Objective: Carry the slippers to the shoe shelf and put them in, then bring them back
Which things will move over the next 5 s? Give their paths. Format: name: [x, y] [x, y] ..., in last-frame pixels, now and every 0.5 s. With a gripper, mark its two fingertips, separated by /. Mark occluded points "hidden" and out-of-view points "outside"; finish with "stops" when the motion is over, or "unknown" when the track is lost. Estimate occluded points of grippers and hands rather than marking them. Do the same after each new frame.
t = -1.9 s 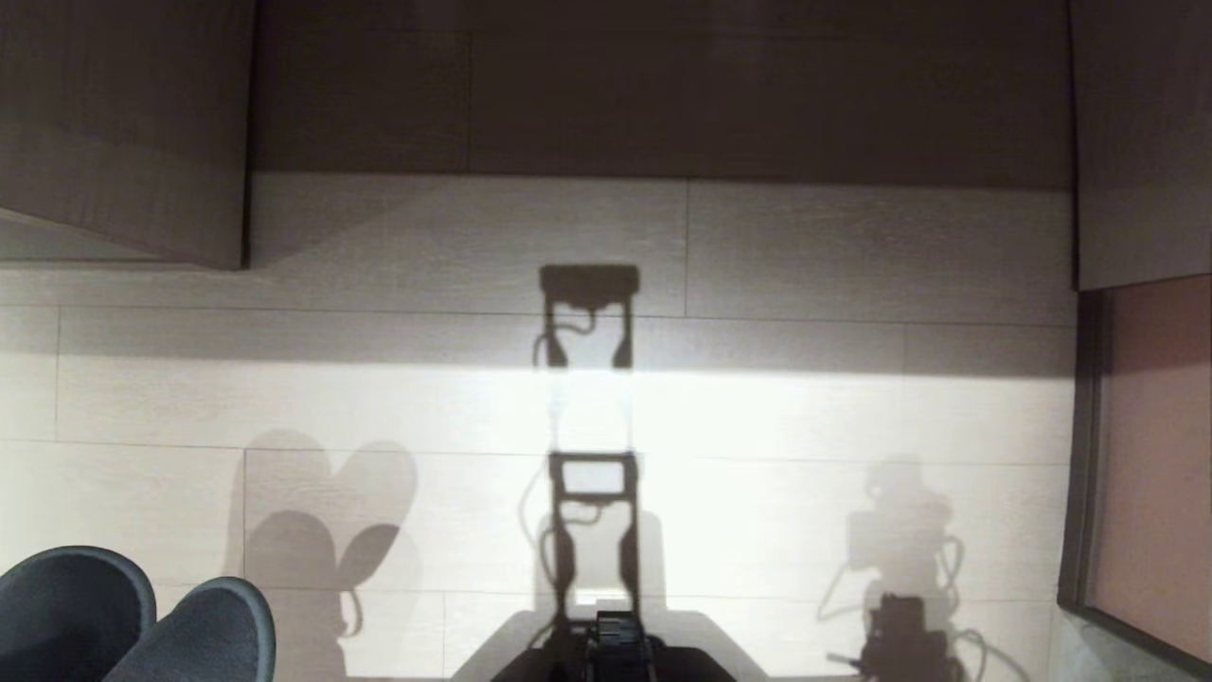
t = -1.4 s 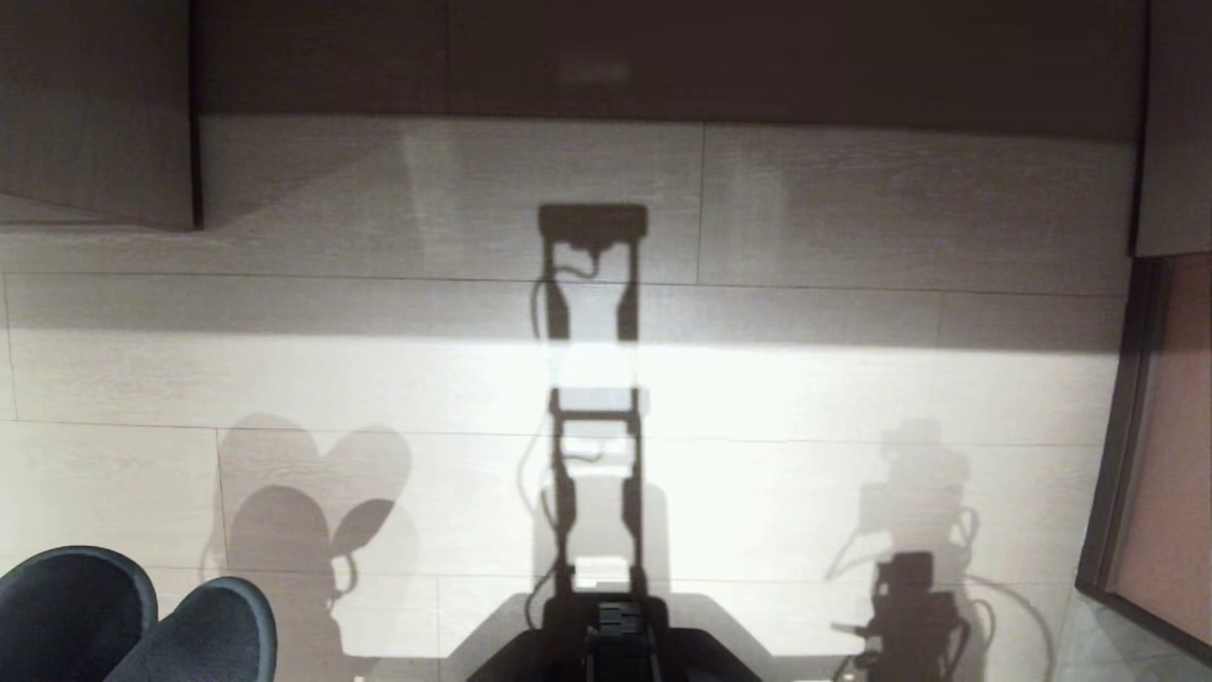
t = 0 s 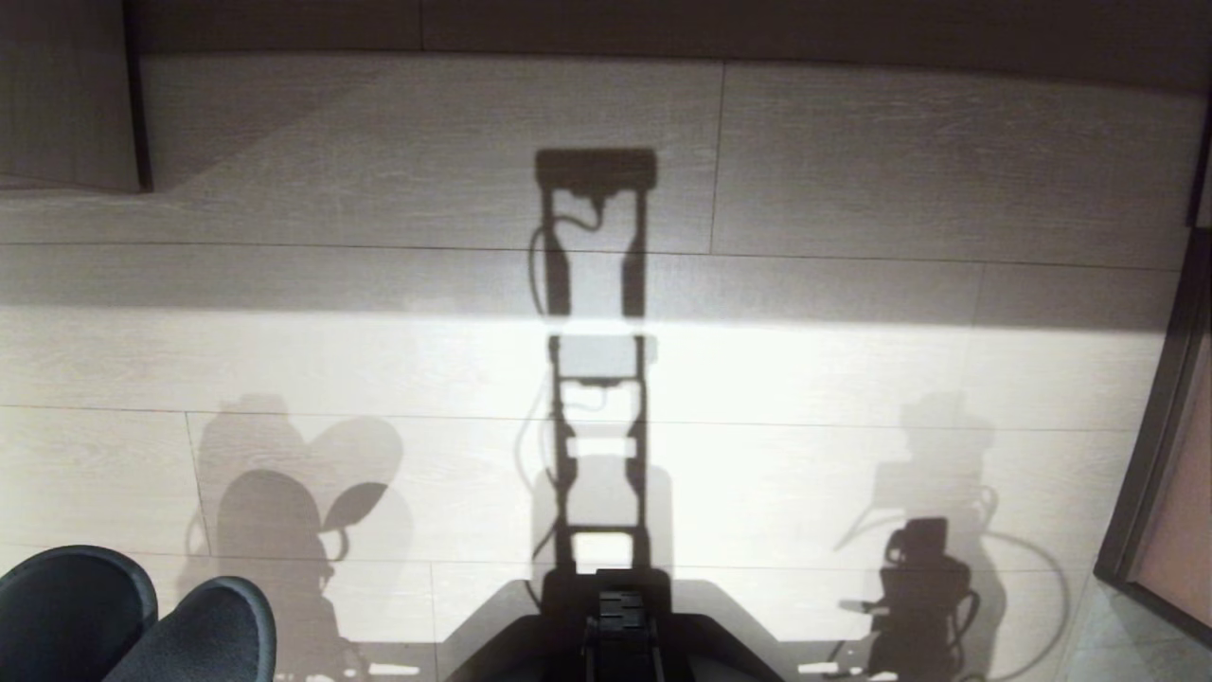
dark gray slipper: [72, 616] [39, 582] [10, 451] [18, 348] [59, 322] [103, 301] [159, 263] [188, 196] [205, 125] [202, 81] [215, 71]
dark gray slipper: [201, 642] [127, 625] [56, 532] [78, 397] [148, 369] [222, 348] [279, 303] [309, 229] [317, 152] [298, 98] [304, 82]
robot's left gripper: outside outside outside outside [38, 292]/[46, 292] [141, 277]/[148, 277] [230, 241]/[235, 241] [266, 182]/[272, 182] [253, 93]/[258, 93] [226, 21]/[231, 21] outside

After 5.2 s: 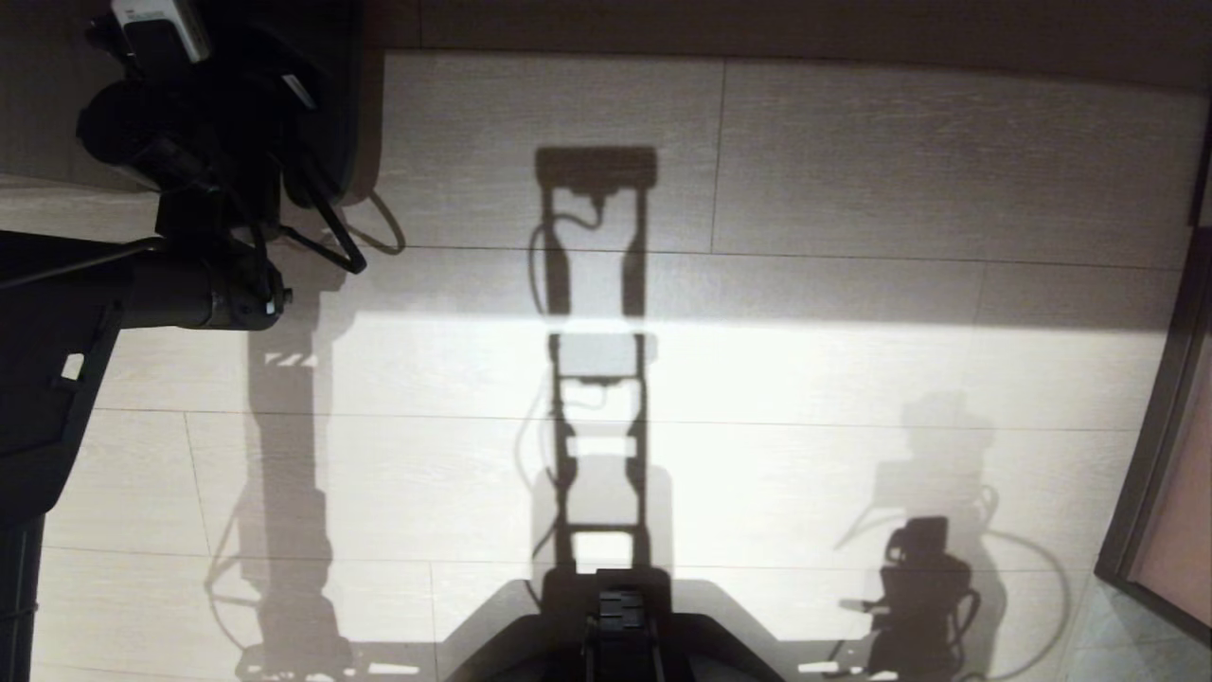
dark gray slipper: [309, 78] [308, 75] [318, 77] [329, 71] [334, 61] [332, 65] [343, 70] stops
robot's left gripper: outside outside outside outside outside [168, 4]/outside [191, 34]/[303, 35] [208, 57]/[321, 66] [201, 67]/[316, 77] [190, 80]/[310, 95] [146, 83]/[279, 99]

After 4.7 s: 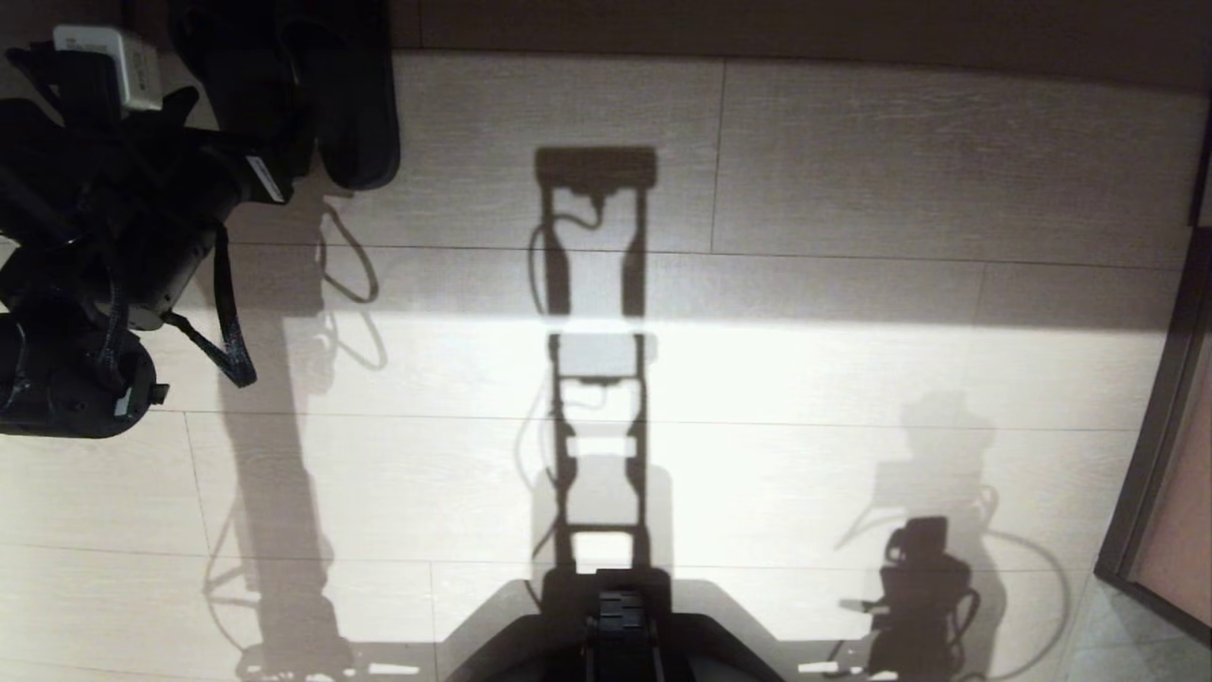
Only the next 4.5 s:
robot's left gripper: [178, 79]/[302, 95] [141, 101]/[275, 118] [47, 158]/[202, 176] outside/[57, 271] outside outside outside [11, 663]/[17, 664] outside outside

